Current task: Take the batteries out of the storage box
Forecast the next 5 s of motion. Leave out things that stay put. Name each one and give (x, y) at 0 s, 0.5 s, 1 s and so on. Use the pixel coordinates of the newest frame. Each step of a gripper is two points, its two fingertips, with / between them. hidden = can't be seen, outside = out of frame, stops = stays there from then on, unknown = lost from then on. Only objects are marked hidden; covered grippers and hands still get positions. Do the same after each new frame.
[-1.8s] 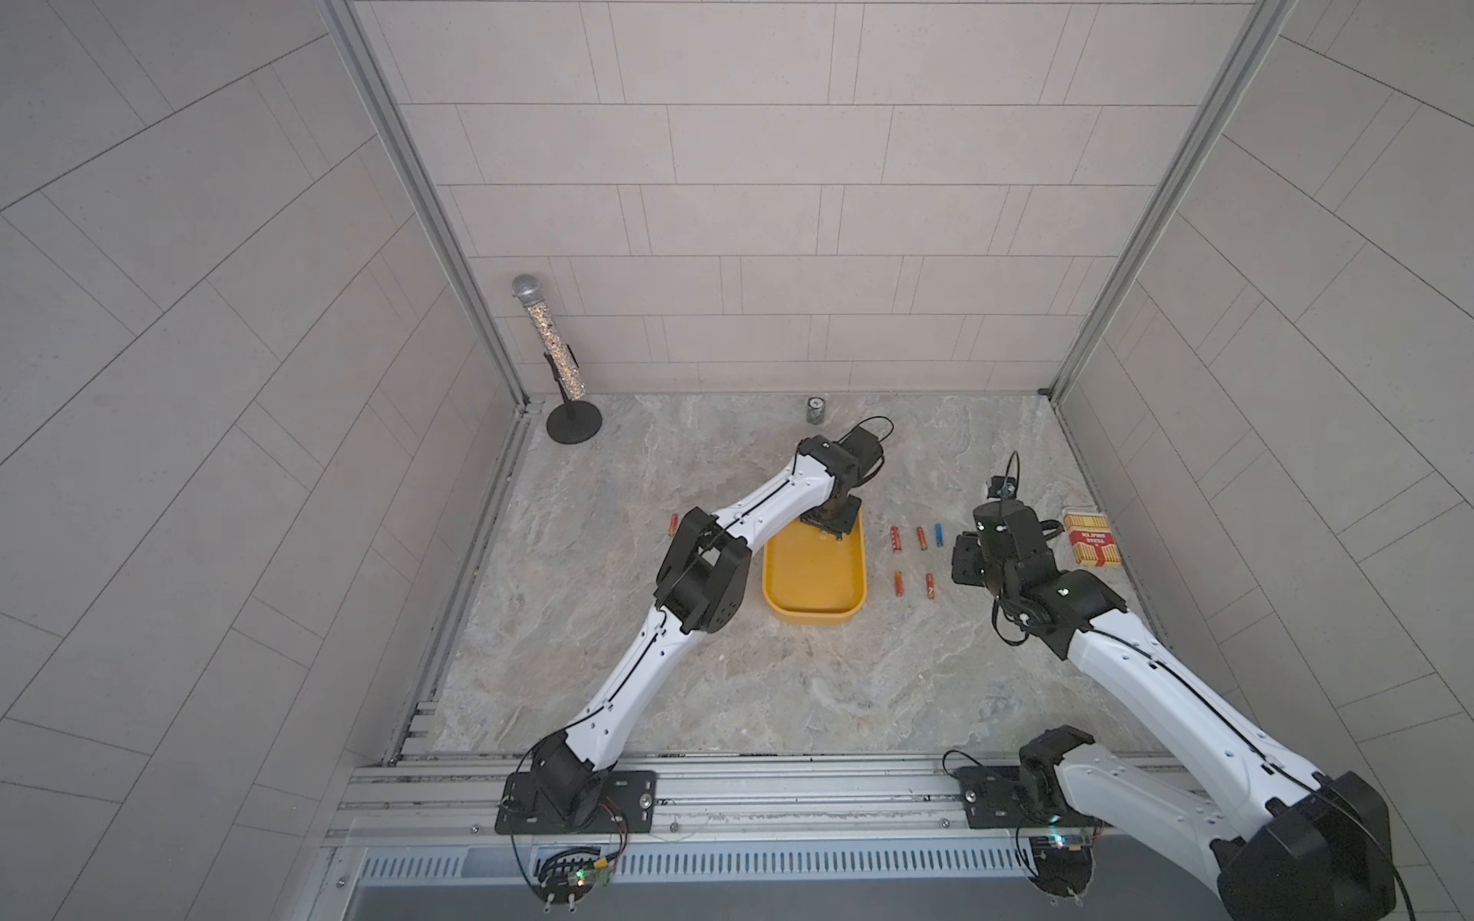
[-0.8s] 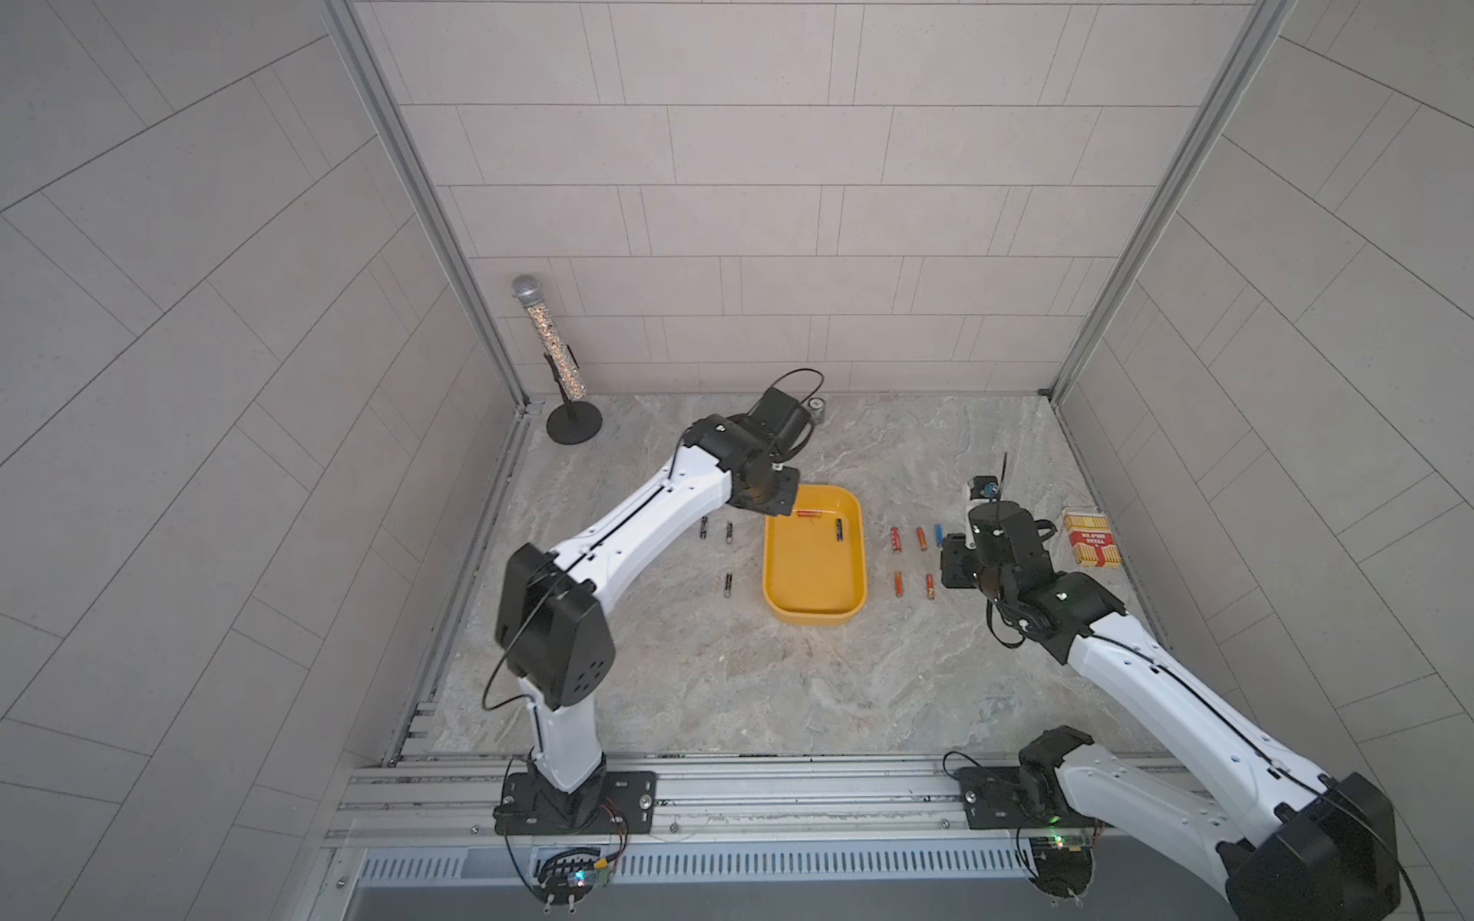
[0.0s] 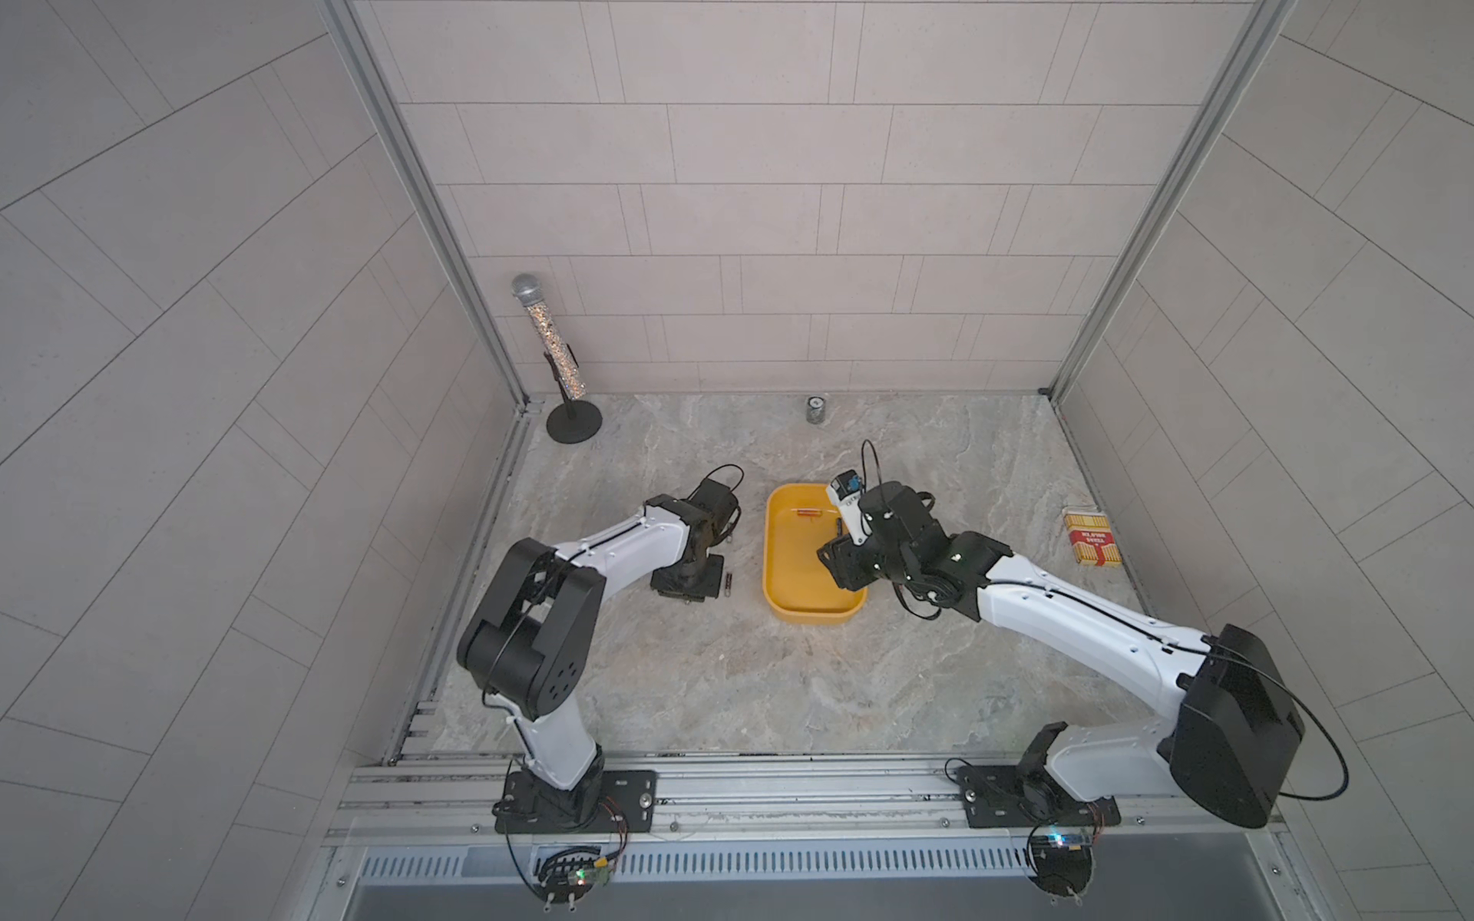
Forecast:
left gripper: (682, 589)/(693, 592) (689, 585)/(700, 587) (687, 577)/(703, 579) (683, 565)/(701, 568) (666, 547)/(684, 549) (655, 560)/(673, 564) (651, 560)/(669, 564) (649, 560)/(668, 564) (649, 560)/(668, 564) (698, 558)/(714, 554) (772, 563)/(786, 549)
right gripper: (836, 578)/(822, 555) (848, 585)/(836, 560) (842, 569)/(832, 545) (833, 551)/(831, 531) (812, 529)/(835, 522) (808, 533)/(831, 530) (807, 529)/(829, 530) (811, 525)/(831, 528) (822, 527)/(836, 530) (836, 520)/(846, 523) (871, 517)/(880, 521)

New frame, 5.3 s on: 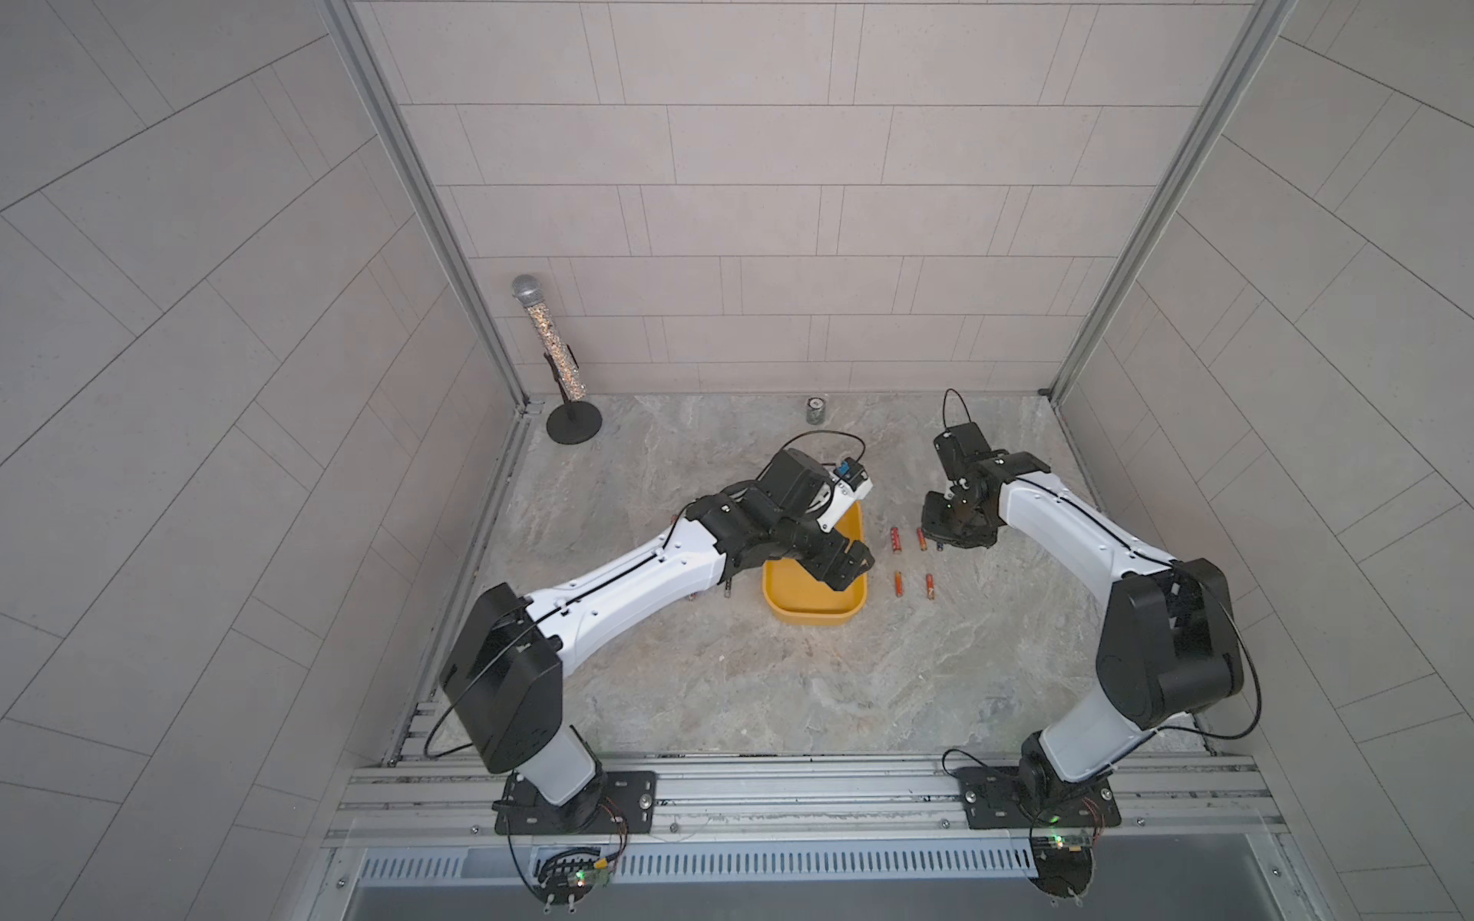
left gripper: (841, 580)/(857, 566) (830, 586)/(847, 575) (812, 591)/(828, 577) (798, 570)/(812, 556) (802, 533)/(815, 520) (813, 522)/(828, 512) (811, 530)/(827, 520) (815, 530)/(831, 520) (818, 528)/(834, 519) stops
right gripper: (947, 536)/(956, 539) (955, 577)/(964, 577) (950, 583)/(964, 583) (952, 577)/(969, 578) (962, 561)/(973, 552) (970, 548)/(972, 525) stops

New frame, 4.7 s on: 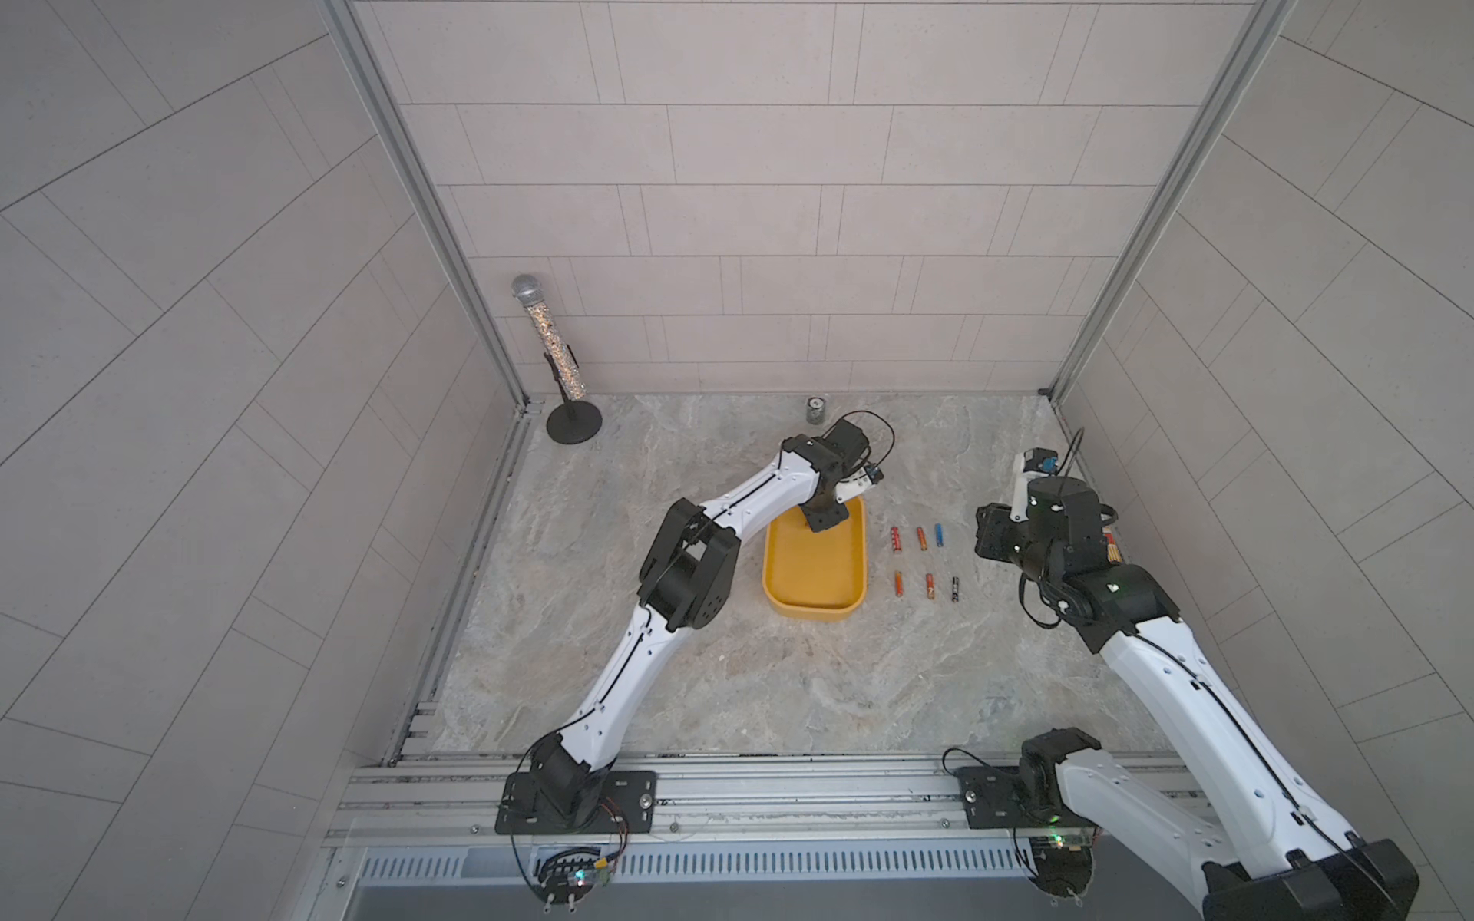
left gripper: (820, 525)/(836, 516) (812, 514)/(827, 505) (805, 503)/(819, 494) (793, 509)/(806, 497) (795, 509)/(808, 497) (804, 507)/(820, 513) (795, 525)/(811, 532) (797, 529)/(813, 535) (794, 526)/(810, 532) (781, 527)/(793, 529) (737, 535)/(748, 537)
right gripper: (979, 546)/(981, 518) (977, 546)/(979, 518) (974, 546)/(977, 518) (974, 546)/(977, 518) (974, 546)/(977, 518) (926, 550)/(907, 520) (905, 560)/(882, 527) (911, 557)/(889, 524) (916, 556)/(897, 522) stops

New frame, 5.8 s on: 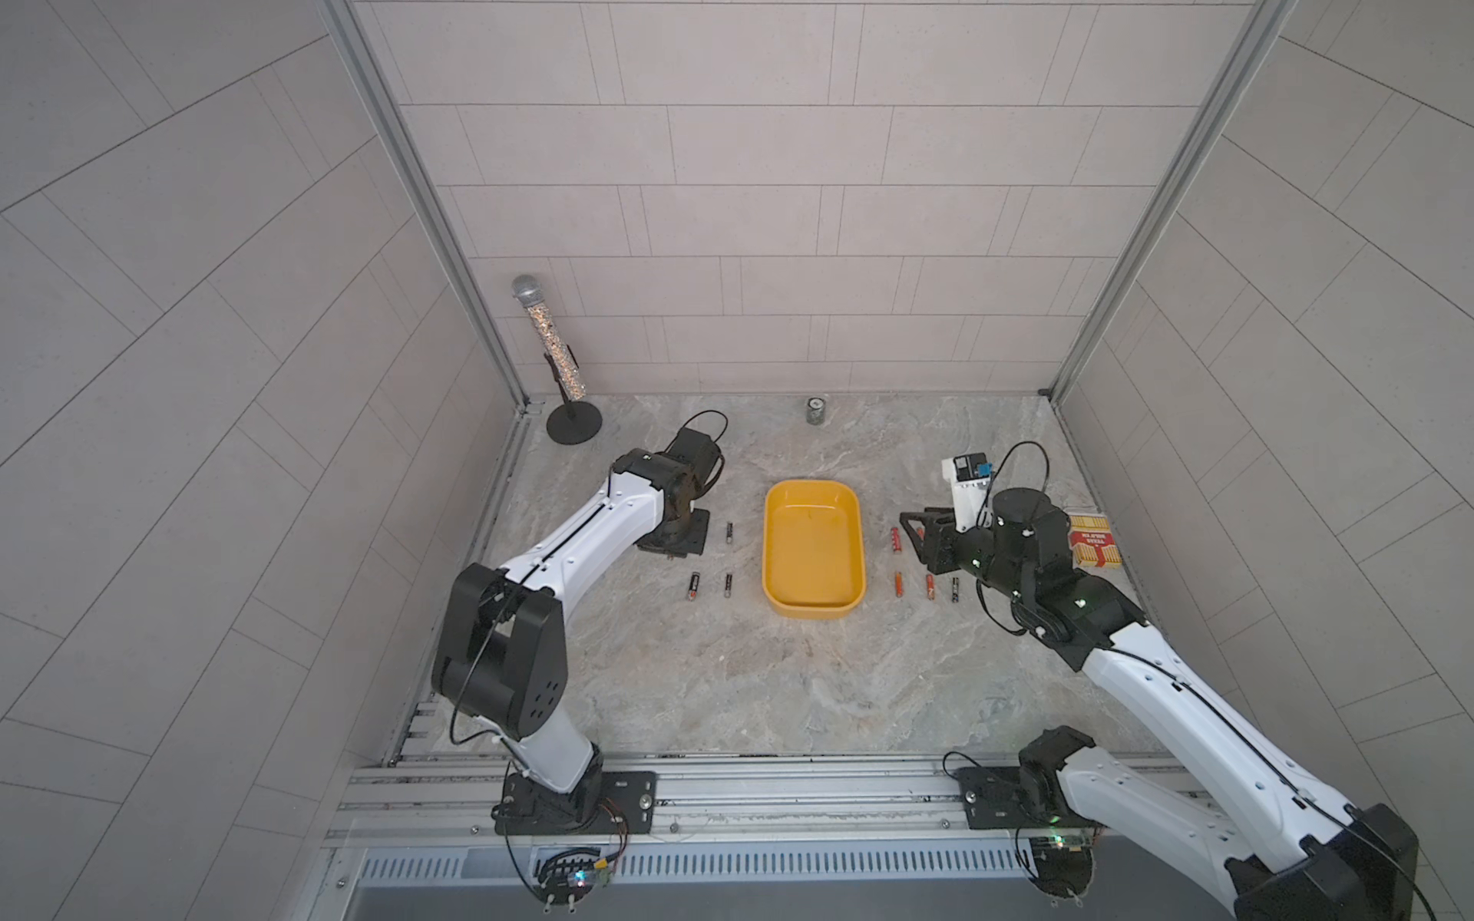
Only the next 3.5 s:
left gripper: (666, 548)/(677, 550) (662, 563)/(673, 566) (656, 573)/(671, 576) (593, 505)/(669, 496) (536, 532)/(633, 519) (540, 526)/(627, 509) (551, 521)/(631, 505) (553, 525)/(633, 511)
right gripper: (917, 550)/(900, 513) (912, 553)/(895, 517) (913, 553)/(901, 518) (937, 539)/(943, 508) (948, 533)/(953, 505) (949, 541)/(954, 512) stops

